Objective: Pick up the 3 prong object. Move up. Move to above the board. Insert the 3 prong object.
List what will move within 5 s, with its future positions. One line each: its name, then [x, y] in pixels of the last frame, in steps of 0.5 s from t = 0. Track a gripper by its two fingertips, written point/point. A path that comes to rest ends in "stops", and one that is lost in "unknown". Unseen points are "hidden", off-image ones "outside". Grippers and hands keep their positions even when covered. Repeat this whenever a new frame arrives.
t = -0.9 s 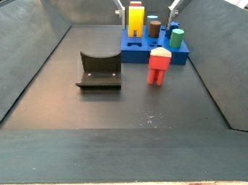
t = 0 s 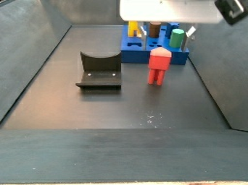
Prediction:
red three-prong block: [159, 65] [159, 65] [159, 65] [160, 65] [161, 65] [163, 64] [162, 55] [157, 36] [151, 15] [147, 1] hidden
gripper: [147, 50]/[180, 51] [146, 59]/[176, 61] [144, 62]/[173, 64] [150, 64]/[168, 65] [154, 64]/[167, 65] [155, 65]/[168, 66] [157, 52]/[171, 53] [147, 33]/[163, 35] [142, 7]/[160, 8] outside outside

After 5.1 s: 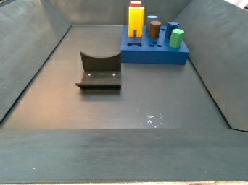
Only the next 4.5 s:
red three-prong block: hidden hidden hidden hidden [155, 25] [157, 26] [159, 27] [160, 28] [157, 30] [155, 36]
gripper: outside outside outside outside [149, 19]/[161, 18] [149, 26]/[160, 26] [154, 27]/[165, 26] [154, 27]/[165, 27] [149, 30]/[160, 30] [149, 38]/[159, 39]

